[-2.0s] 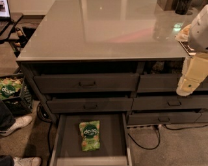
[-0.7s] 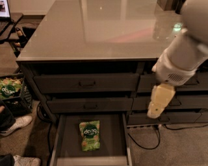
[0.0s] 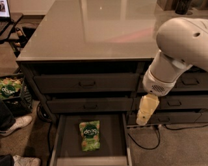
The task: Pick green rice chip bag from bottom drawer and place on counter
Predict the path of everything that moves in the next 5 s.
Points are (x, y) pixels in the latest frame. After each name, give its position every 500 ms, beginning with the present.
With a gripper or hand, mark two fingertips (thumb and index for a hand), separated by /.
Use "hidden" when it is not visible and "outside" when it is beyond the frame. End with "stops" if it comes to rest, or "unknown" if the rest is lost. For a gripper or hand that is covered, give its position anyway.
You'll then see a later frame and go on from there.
robot gripper: (141, 124)/(138, 120) (128, 131)/(125, 127) (115, 132)/(113, 129) (111, 133)/(109, 130) (107, 135)/(105, 132) (102, 134)/(100, 131) (101, 133)/(99, 130) (96, 136)/(94, 133) (93, 139)/(92, 136) (91, 142)/(90, 140) (87, 143)/(86, 140)

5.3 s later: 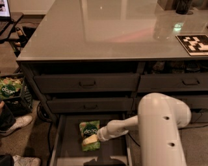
robot gripper: (84, 143)/(84, 140) (82, 141)/(82, 138) (81, 137)/(81, 135) (81, 134)/(81, 131) (83, 133)/(83, 130) (86, 132)/(85, 129) (86, 133)/(85, 130) (85, 134)/(85, 131) (86, 135)/(86, 132) (88, 136)/(88, 133) (90, 137)/(90, 134)
human hand: (3, 102)/(1, 104) (7, 99)/(4, 103) (11, 96)/(8, 101) (14, 99)/(12, 105) (17, 101)/(15, 107) (20, 103)/(17, 109) (18, 105)/(18, 110) (15, 107)/(17, 110) outside outside outside

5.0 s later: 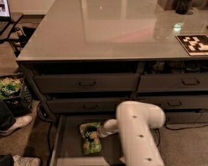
green rice chip bag: (91, 138) (93, 139) (95, 138) (95, 137) (95, 135) (95, 132) (96, 130) (96, 129) (95, 127) (93, 122) (91, 117)
robot gripper: (90, 137)/(90, 134) (93, 137)/(93, 135) (96, 137)/(96, 135) (95, 135)/(95, 133) (95, 133)/(95, 131) (96, 131)/(96, 129) (97, 130)/(97, 127) (96, 129)/(96, 126) (96, 128)/(96, 125) (94, 124)/(94, 121) (92, 120)/(92, 117)

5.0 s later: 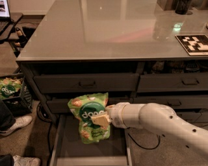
green rice chip bag: (91, 117) (85, 100) (82, 81) (81, 77) (80, 70) (81, 55) (80, 42) (77, 35) (75, 28) (72, 24) (70, 24)
robot gripper: (92, 120)/(92, 117) (87, 103)/(87, 101) (83, 84)/(83, 82) (81, 80)/(82, 78) (81, 74)/(82, 71) (82, 59)/(82, 56) (81, 46)/(81, 43) (79, 38)/(78, 35) (76, 30)/(76, 28) (73, 25)/(73, 22) (71, 25)/(71, 22)

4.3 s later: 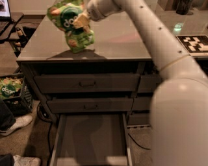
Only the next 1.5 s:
green rice chip bag: (73, 24) (70, 24) stops
robot gripper: (74, 25)/(74, 22) (72, 25)/(71, 22) (70, 25)/(70, 22) (71, 25)/(71, 20)

